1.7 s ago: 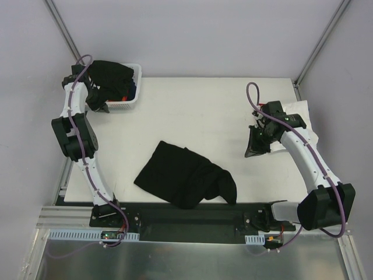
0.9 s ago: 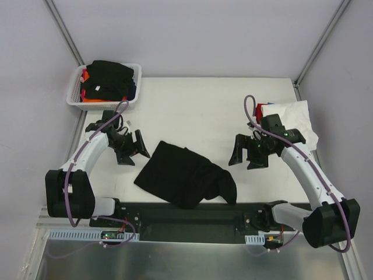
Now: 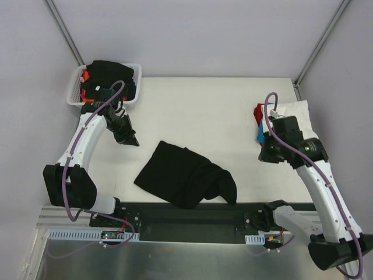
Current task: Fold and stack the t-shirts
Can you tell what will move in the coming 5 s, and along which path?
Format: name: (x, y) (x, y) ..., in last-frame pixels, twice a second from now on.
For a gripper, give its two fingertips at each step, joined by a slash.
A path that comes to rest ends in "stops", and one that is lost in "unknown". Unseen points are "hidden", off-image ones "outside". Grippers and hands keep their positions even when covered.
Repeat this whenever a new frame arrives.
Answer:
robot's left gripper: (138, 144)/(138, 144) (130, 153)/(145, 145) (138, 167)/(148, 161) (138, 174)/(155, 163) (141, 145)/(142, 144) (148, 130)/(149, 129) (125, 127)/(126, 127) (135, 166)/(145, 153) (128, 176)/(144, 166) (148, 169)/(163, 165) (146, 178)/(161, 174)
robot's right gripper: (260, 158)/(260, 158) (267, 167)/(267, 167) (257, 179)/(262, 180) (242, 177)/(256, 181) (241, 176)/(254, 179) (239, 170)/(246, 170) (229, 163)/(234, 162) (220, 162)/(232, 161) (226, 170)/(240, 169) (238, 183)/(253, 184) (232, 192)/(246, 192)

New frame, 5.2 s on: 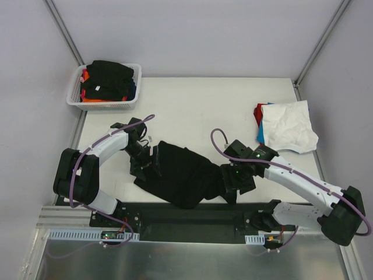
black t-shirt: (184, 176) (184, 176) (183, 176) (185, 170) (189, 164) (198, 163) (197, 163) (197, 161) (191, 144) (192, 133) (196, 128)
robot's left gripper: (146, 179)/(161, 174) (146, 179)/(161, 175) (146, 178)/(161, 174) (145, 178)/(160, 174) (145, 176)/(160, 172) (150, 172)/(162, 167) (160, 168)/(172, 164) (168, 166)/(169, 166) (169, 133)/(170, 133) (156, 120)/(157, 120) (146, 102)/(147, 102)
robot's right gripper: (226, 195)/(240, 193) (217, 191)/(232, 187) (217, 185)/(219, 185) (219, 174)/(220, 174) (239, 142)/(240, 142) (242, 149)/(243, 149) (236, 152)/(237, 152) (235, 153)/(236, 153) (234, 149)/(235, 149) (257, 133)/(258, 133) (271, 131)/(272, 131)

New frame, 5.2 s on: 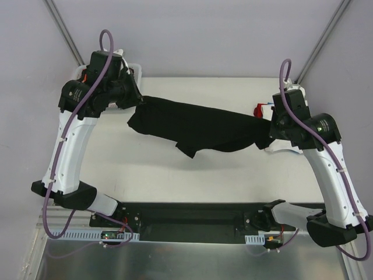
black t-shirt: (198, 126) (198, 135) (198, 166) (201, 168) (200, 174) (198, 173) (195, 148) (191, 133) stops
robot's left gripper: (143, 100)/(144, 99) (136, 110)/(137, 110) (125, 146)/(125, 146) (122, 147)/(123, 147) (125, 151)/(126, 151) (139, 151)/(140, 150) (142, 107)/(143, 107) (140, 129)/(156, 123) (146, 133)/(160, 127) (137, 114)/(151, 109) (137, 131)/(151, 127)
robot's right gripper: (276, 131)/(277, 131) (282, 139)/(283, 139) (284, 154)/(285, 154) (287, 155)/(288, 156) (285, 158)/(286, 158) (264, 159)/(265, 159) (252, 119)/(252, 119) (236, 138)/(251, 140) (231, 138)/(245, 140) (230, 131)/(244, 133) (231, 130)/(245, 133)

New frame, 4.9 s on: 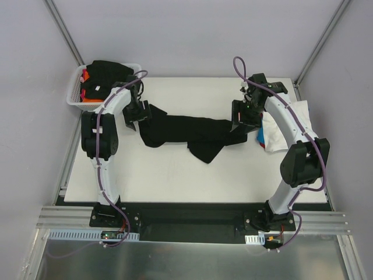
black t-shirt: (191, 132) (191, 132) (191, 132) (189, 130) (169, 138) (167, 150) (168, 153) (168, 154) (169, 154) (171, 154) (183, 128)
robot's left gripper: (136, 129)/(150, 125) (141, 132)/(155, 127) (150, 128)/(150, 128) (155, 111)/(156, 110) (148, 99)/(149, 99) (148, 121)/(150, 120) (149, 130)/(150, 130) (141, 139)/(141, 139) (142, 143)/(143, 143) (142, 142)/(142, 142) (134, 95)/(135, 95)
robot's right gripper: (231, 131)/(245, 133) (230, 135)/(244, 137) (231, 135)/(243, 137) (231, 138)/(243, 140) (229, 138)/(241, 140) (228, 140)/(239, 142) (221, 142)/(232, 145) (209, 131)/(218, 134) (198, 133)/(204, 135) (208, 129)/(208, 129) (227, 97)/(227, 97)

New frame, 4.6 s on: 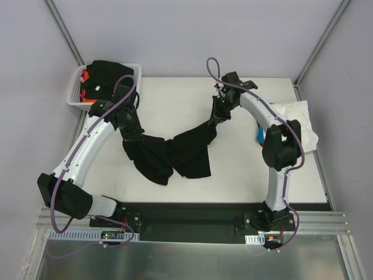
black t-shirt: (171, 154) (185, 123) (183, 125) (181, 133) (181, 138) (182, 144) (185, 157) (190, 172) (192, 168) stops
robot's left gripper: (141, 139)/(142, 139) (133, 95)/(134, 94) (128, 94)/(129, 94) (129, 113)/(130, 113) (121, 105)/(123, 104) (122, 121)/(123, 121) (125, 137)/(126, 137) (128, 145)/(130, 145) (140, 120)/(141, 120) (141, 145)/(142, 145) (146, 143)/(147, 143)
robot's right gripper: (210, 125)/(210, 125) (231, 97)/(231, 97) (241, 97)/(241, 97) (242, 112)/(242, 112) (246, 112)/(246, 112) (250, 123)/(250, 123) (256, 141)/(256, 141) (252, 150)/(252, 150) (238, 126)/(240, 126) (236, 144)/(244, 145) (240, 130)/(240, 130)

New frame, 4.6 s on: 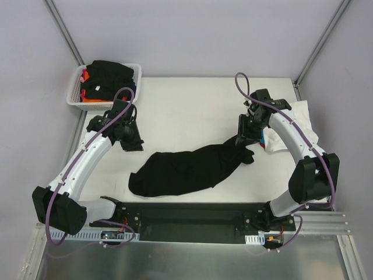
black t-shirt: (192, 169) (193, 167) (194, 165) (195, 163) (192, 156) (185, 138) (183, 133) (188, 141) stops
robot's left gripper: (142, 148)/(142, 148) (147, 143)/(148, 143) (144, 165)/(156, 159) (148, 163)/(159, 159) (156, 158)/(157, 158) (156, 125)/(157, 125) (153, 116)/(158, 113) (146, 129)/(164, 120) (156, 140)/(163, 137) (155, 153)/(168, 148) (159, 161)/(173, 157)
robot's right gripper: (237, 144)/(243, 145) (241, 122)/(241, 122) (238, 138)/(238, 138) (236, 137)/(236, 137) (236, 137)/(236, 137) (236, 138)/(236, 138) (233, 140)/(233, 140) (227, 145)/(236, 146) (226, 145)/(232, 145) (217, 167)/(226, 167) (221, 184)/(232, 184)

